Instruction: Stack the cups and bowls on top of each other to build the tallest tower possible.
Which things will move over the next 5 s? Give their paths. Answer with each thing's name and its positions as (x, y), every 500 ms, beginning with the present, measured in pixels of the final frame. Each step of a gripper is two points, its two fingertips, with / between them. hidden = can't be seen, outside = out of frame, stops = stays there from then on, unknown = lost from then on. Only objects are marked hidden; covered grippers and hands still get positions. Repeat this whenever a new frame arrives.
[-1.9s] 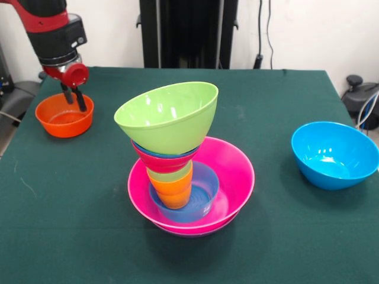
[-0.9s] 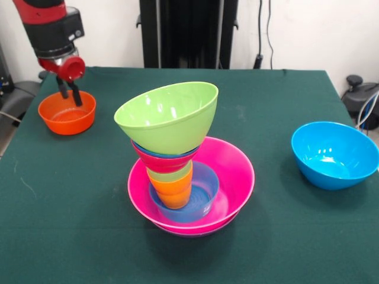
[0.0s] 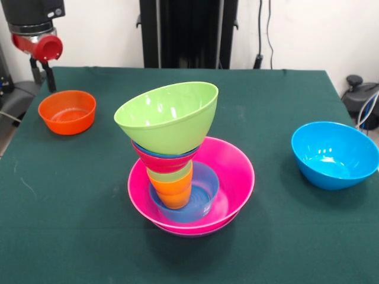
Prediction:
orange bowl: (67, 112) (67, 112) (67, 112) (67, 112) (67, 112) (67, 112) (69, 109) (72, 105) (71, 105) (66, 108) (66, 108)
gripper: (52, 90)/(41, 84) (57, 93)/(47, 87) (68, 101)/(58, 95) (75, 110)/(65, 105) (85, 115)/(75, 110) (90, 117)/(79, 113) (103, 122)/(92, 118) (111, 125)/(100, 120) (109, 124)/(98, 119) (82, 115)/(71, 110) (56, 104)/(46, 99)

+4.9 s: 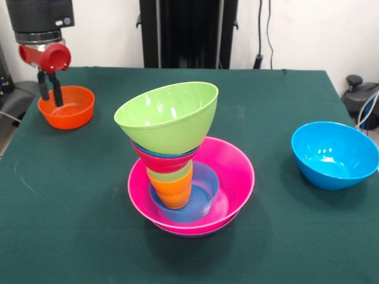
orange bowl: (66, 108) (66, 108) (66, 108) (67, 108) (77, 105) (84, 101) (80, 102) (80, 108) stops
gripper: (58, 105)/(48, 100) (65, 108)/(55, 103) (81, 113)/(72, 108) (93, 116)/(84, 111) (112, 122)/(103, 117) (99, 122)/(99, 122) (97, 122)/(97, 122) (80, 112)/(80, 112) (76, 111)/(66, 106) (78, 111)/(68, 106) (91, 114)/(81, 108)

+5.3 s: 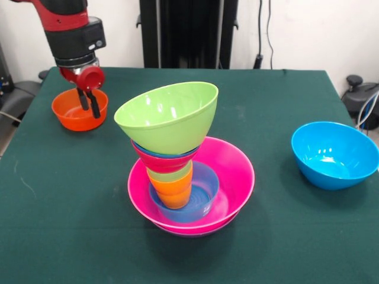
orange bowl: (80, 109) (80, 109) (79, 106) (74, 103) (70, 96) (66, 64) (71, 51) (88, 40) (114, 34) (158, 33) (203, 30)
gripper: (96, 116)/(87, 110) (108, 121)/(100, 115) (103, 123)/(100, 120) (94, 124)/(92, 123) (80, 106)/(80, 106) (76, 74)/(76, 74) (81, 61)/(81, 61) (97, 50)/(97, 50) (120, 43)/(120, 43) (165, 44)/(165, 44) (211, 42)/(211, 42)

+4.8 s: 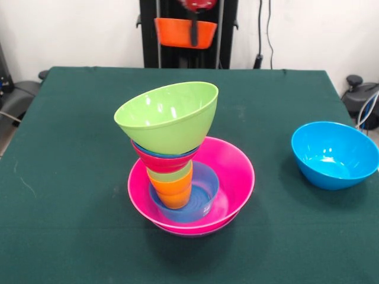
orange bowl: (185, 33) (230, 25) (264, 18) (275, 33) (282, 51) (294, 92) (312, 111) (342, 111) (366, 110) (347, 115) (307, 120)
gripper: (195, 44)/(195, 44) (239, 36)/(239, 36) (270, 30)/(270, 30) (286, 39)/(286, 39) (284, 64)/(284, 64) (297, 111)/(297, 111) (319, 134)/(319, 134) (354, 131)/(354, 131) outside (367, 134)/(367, 134) (311, 141)/(311, 141)

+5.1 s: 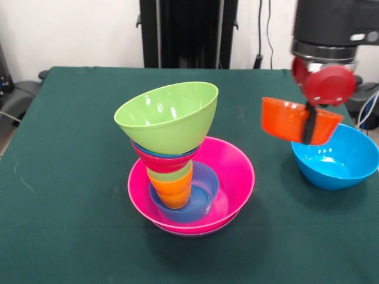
orange bowl: (301, 121) (283, 120) (299, 115) (319, 111) (328, 111) (330, 115) (327, 111) (330, 105) (339, 107) (342, 109) (344, 112)
gripper: (311, 141)/(311, 141) (281, 141)/(281, 141) (298, 136)/(298, 136) (325, 130)/(325, 130) (335, 129)/(335, 129) (336, 134)/(336, 134) (330, 131)/(330, 131) (334, 121)/(334, 121) (345, 122)/(345, 122) (346, 125)/(346, 125) (350, 128)/(350, 128)

